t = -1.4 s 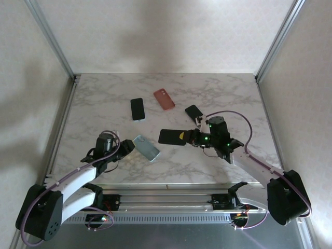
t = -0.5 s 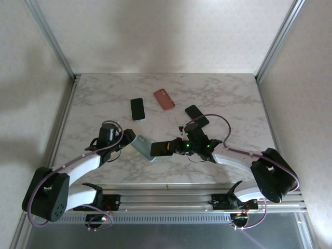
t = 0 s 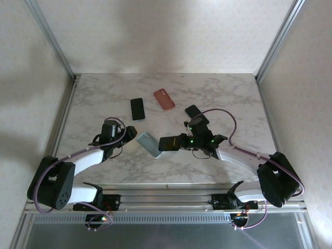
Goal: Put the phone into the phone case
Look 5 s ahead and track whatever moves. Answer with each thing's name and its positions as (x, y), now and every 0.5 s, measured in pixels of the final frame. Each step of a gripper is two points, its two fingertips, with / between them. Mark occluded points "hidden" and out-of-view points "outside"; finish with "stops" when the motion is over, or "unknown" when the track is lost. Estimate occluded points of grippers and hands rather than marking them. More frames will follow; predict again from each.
black phone: (171, 144) (174, 141) (176, 138) (179, 135) (179, 134) (176, 142) (169, 142) (165, 142) stops
light blue phone case: (150, 145) (154, 144) (159, 142) (163, 141) (166, 144) stops
robot's left gripper: (129, 134)/(135, 130) (135, 131)/(141, 128) (145, 125)/(150, 123) (150, 128)/(155, 126) (152, 136)/(157, 135) (151, 141)/(155, 139) (148, 133)/(153, 131) (149, 135)/(154, 133) (150, 135)/(155, 133) (150, 137)/(155, 135) (151, 141)/(155, 139)
robot's right gripper: (175, 143)/(176, 143) (185, 138)/(186, 138) (184, 136)/(185, 136) (183, 135)/(184, 135) (184, 134)/(185, 134) (181, 141)/(182, 142) (174, 141)/(175, 142) (171, 141)/(172, 142) stops

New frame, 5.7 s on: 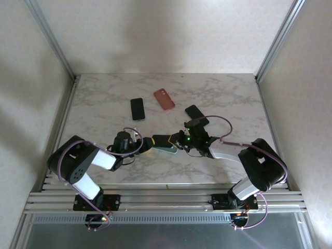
robot's left gripper: (149, 144)/(154, 142) (150, 144)/(154, 142) (150, 145)/(154, 143) (150, 146)/(155, 144) (151, 147)/(155, 145) (150, 143)/(154, 141) (144, 140)/(148, 138) (148, 138)/(153, 136) stops
robot's right gripper: (170, 141)/(170, 142) (170, 142)/(170, 142) (170, 142)/(172, 143) (169, 142)/(174, 144) (169, 143)/(176, 145) (167, 144)/(177, 148) (166, 145)/(180, 149) (165, 143)/(178, 147) stops

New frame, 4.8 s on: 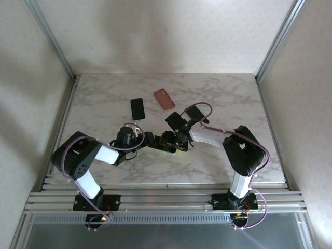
robot's right gripper: (164, 144)/(177, 148) (163, 144)/(177, 148) (162, 144)/(176, 148) (162, 144)/(176, 148) (163, 144)/(177, 147) (176, 153)/(176, 153) (174, 152)/(174, 152) (173, 153)/(173, 153) stops

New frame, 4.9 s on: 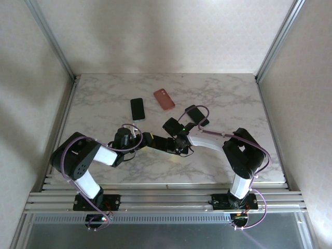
robot's left gripper: (147, 138)/(152, 136) (147, 138)/(151, 136) (147, 138)/(151, 135) (149, 135)/(154, 132) (154, 131)/(158, 129) (154, 131)/(159, 129) (155, 131)/(159, 128) (155, 131)/(159, 128) (151, 132)/(155, 130) (145, 140)/(149, 137) (148, 143)/(153, 141)
robot's right gripper: (173, 155)/(173, 155) (172, 155)/(172, 155) (171, 153)/(171, 153) (171, 141)/(171, 141) (175, 142)/(175, 142) (178, 143)/(178, 143) (177, 144)/(177, 144) (176, 145)/(176, 145) (176, 144)/(176, 144) (173, 143)/(175, 144) (178, 153)/(179, 154)

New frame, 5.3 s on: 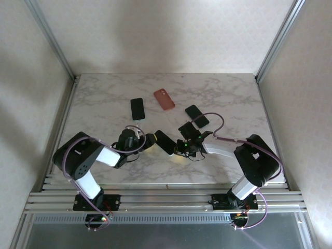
black phone: (165, 142) (168, 140) (163, 136) (157, 128) (154, 119) (152, 113) (151, 109) stops
light blue phone case: (165, 143) (168, 140) (163, 136) (157, 128) (154, 120) (152, 114) (151, 110) stops
robot's left gripper: (152, 140)/(156, 138) (156, 133)/(160, 131) (143, 130)/(148, 127) (133, 132)/(138, 129) stops
robot's right gripper: (176, 153)/(178, 154) (176, 153)/(177, 153) (172, 150)/(173, 150) (163, 142)/(164, 142) (156, 133)/(158, 134) (154, 125)/(155, 126) (154, 120)/(155, 121) (157, 121)/(162, 122) (171, 104)/(178, 106) (171, 103)/(177, 104) (175, 105)/(178, 105)

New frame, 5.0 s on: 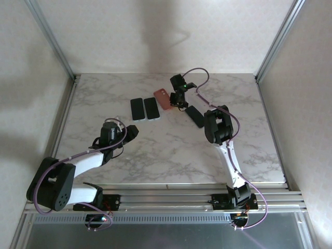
pink phone case: (164, 99) (165, 99) (167, 99) (167, 109) (165, 127) (164, 142) (165, 145) stops
robot's left gripper: (132, 132)/(137, 128) (131, 131)/(136, 128) (131, 131)/(136, 128) (131, 131)/(136, 128) (130, 130)/(135, 127) (129, 129)/(134, 126) (128, 130)/(133, 127) (133, 125)/(138, 122) (139, 121)/(144, 118) stops
robot's right gripper: (175, 105)/(178, 105) (175, 104)/(177, 105) (177, 104)/(177, 104) (184, 114)/(184, 114) (184, 138)/(184, 138) (178, 146)/(178, 146) (178, 149)/(182, 148) (188, 119)/(203, 119) (190, 110)/(206, 110) (187, 113)/(202, 113) (186, 117)/(201, 116)

